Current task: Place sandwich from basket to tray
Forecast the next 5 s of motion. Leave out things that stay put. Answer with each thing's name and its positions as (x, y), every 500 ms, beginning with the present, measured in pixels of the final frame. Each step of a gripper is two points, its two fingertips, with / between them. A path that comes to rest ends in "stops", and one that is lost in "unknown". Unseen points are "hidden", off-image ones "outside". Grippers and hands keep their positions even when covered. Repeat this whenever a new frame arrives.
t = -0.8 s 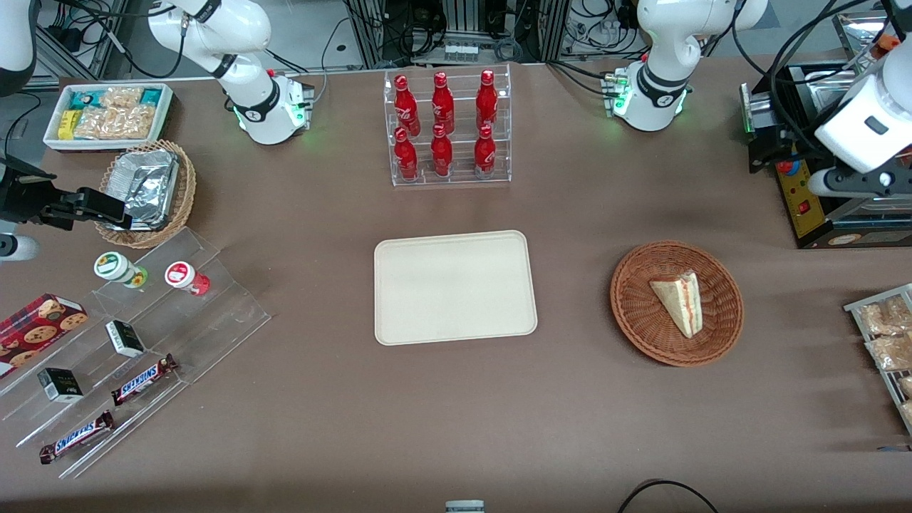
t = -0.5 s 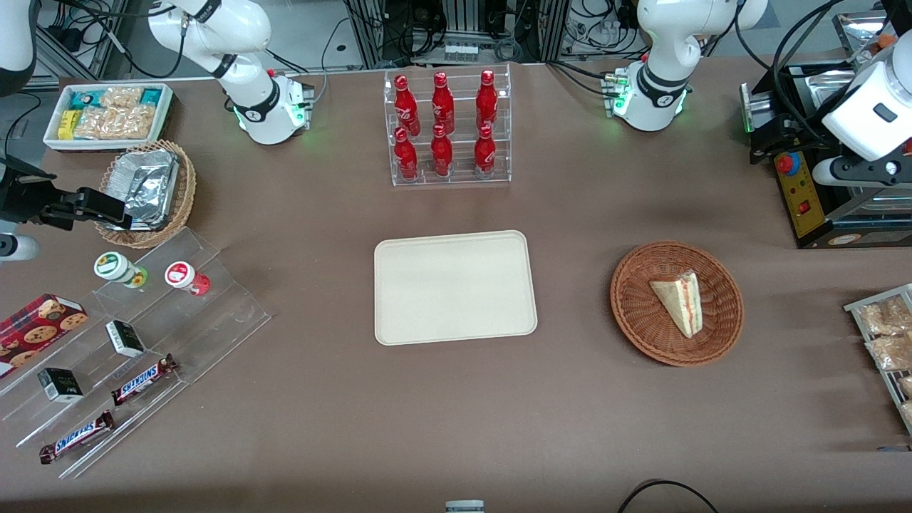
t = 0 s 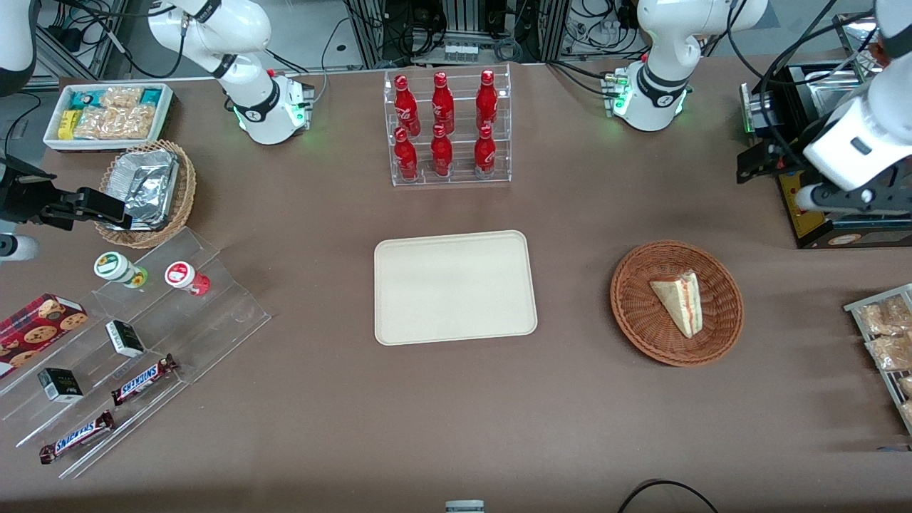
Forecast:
triangular sandwich: (681, 302) (681, 302) (681, 302) (681, 302) (681, 302) (681, 302) (682, 302) (683, 299) (647, 294) (575, 294) (504, 294)
gripper: (741, 179)/(799, 181) (712, 222)/(763, 224) (696, 258)/(743, 258) (688, 280)/(729, 271) (678, 292)/(713, 275) (669, 295)/(704, 279) (668, 293)/(696, 280) (679, 285)/(690, 280) (649, 277)/(656, 275) (574, 271)/(581, 270) (503, 273)/(509, 272)

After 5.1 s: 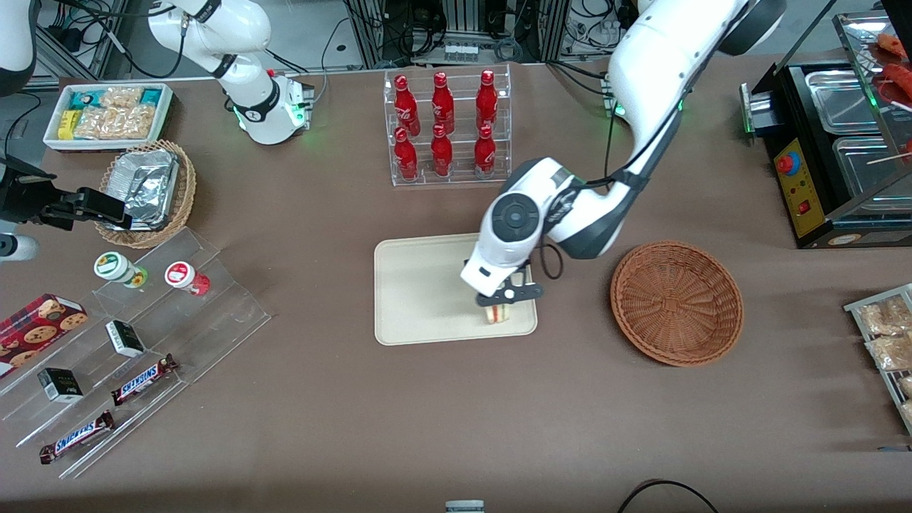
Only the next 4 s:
triangular sandwich: (493, 294) (464, 289) stops
gripper: (491, 273)/(498, 272) (462, 270)/(469, 269) (455, 268)/(461, 267) (451, 272)/(464, 270) (438, 275)/(478, 268) (490, 280)/(535, 275) (561, 291)/(609, 285) (610, 269)/(661, 268) (678, 215)/(733, 217)

